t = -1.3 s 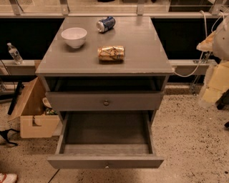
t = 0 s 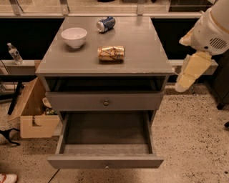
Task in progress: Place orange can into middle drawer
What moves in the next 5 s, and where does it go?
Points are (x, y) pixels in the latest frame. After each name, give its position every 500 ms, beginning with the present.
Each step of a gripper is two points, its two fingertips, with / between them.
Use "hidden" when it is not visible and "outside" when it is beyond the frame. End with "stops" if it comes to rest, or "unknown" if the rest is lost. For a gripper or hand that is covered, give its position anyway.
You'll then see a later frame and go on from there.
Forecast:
orange can: (111, 54) (111, 54) (111, 54) (111, 54) (111, 54) (111, 54) (112, 55) (116, 54) (122, 63) (124, 73) (123, 73)
robot gripper: (180, 89)/(180, 42) (159, 79)/(161, 35) (139, 69)/(141, 29) (126, 68)/(129, 31) (114, 67)/(117, 33) (107, 67)/(111, 37) (111, 66)/(114, 45) (118, 65)/(121, 49) (124, 76)/(128, 57) (126, 86)/(130, 65) (125, 87)/(130, 65)

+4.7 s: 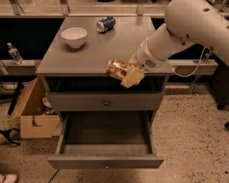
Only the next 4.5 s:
orange can: (123, 72) (121, 82) (115, 108) (112, 121) (112, 123) (115, 128) (115, 129) (113, 129) (111, 130) (115, 137)
robot gripper: (125, 85)/(130, 64) (123, 95)/(127, 74) (117, 120)/(121, 102) (113, 133)/(116, 116) (113, 135)/(116, 118) (116, 139)/(119, 124) (115, 139)/(118, 125) (113, 138)/(115, 126) (110, 138)/(113, 127) (110, 143)/(114, 125)

